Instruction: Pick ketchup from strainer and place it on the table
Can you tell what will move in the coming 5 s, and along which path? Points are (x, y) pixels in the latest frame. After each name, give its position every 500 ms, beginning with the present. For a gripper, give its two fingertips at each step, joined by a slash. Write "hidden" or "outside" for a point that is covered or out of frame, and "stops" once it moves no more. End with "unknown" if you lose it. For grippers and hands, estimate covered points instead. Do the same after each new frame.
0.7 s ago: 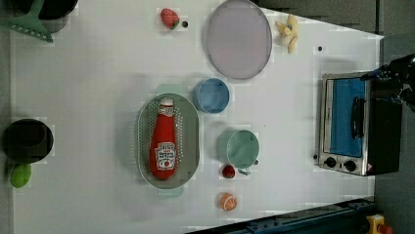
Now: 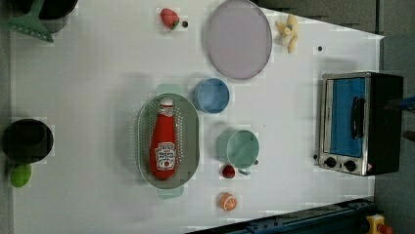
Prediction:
red ketchup bottle: (164, 141) (164, 141) (164, 141) (164, 141) (164, 141) (165, 141) (165, 138) (174, 130) (197, 119) (222, 107) (284, 79)
black robot gripper: (385, 107)/(403, 134) (279, 145)/(301, 156) (198, 171)/(221, 175) (168, 174)/(190, 178) (158, 171)/(181, 172) (150, 166)/(176, 166) (149, 159)/(176, 159) (157, 150)/(183, 151) (176, 139)/(204, 142) (197, 127)/(227, 131) (260, 96)/(290, 100)

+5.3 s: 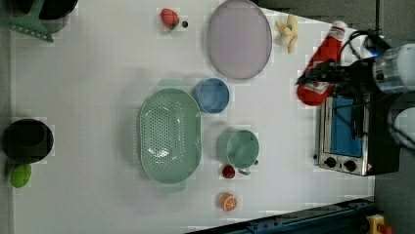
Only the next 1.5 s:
red ketchup bottle: (322, 66) (347, 77) (300, 95) (273, 105)
black robot gripper: (298, 81)/(327, 83) (326, 88)/(352, 93) (285, 104)/(307, 110) (263, 114)/(281, 120)

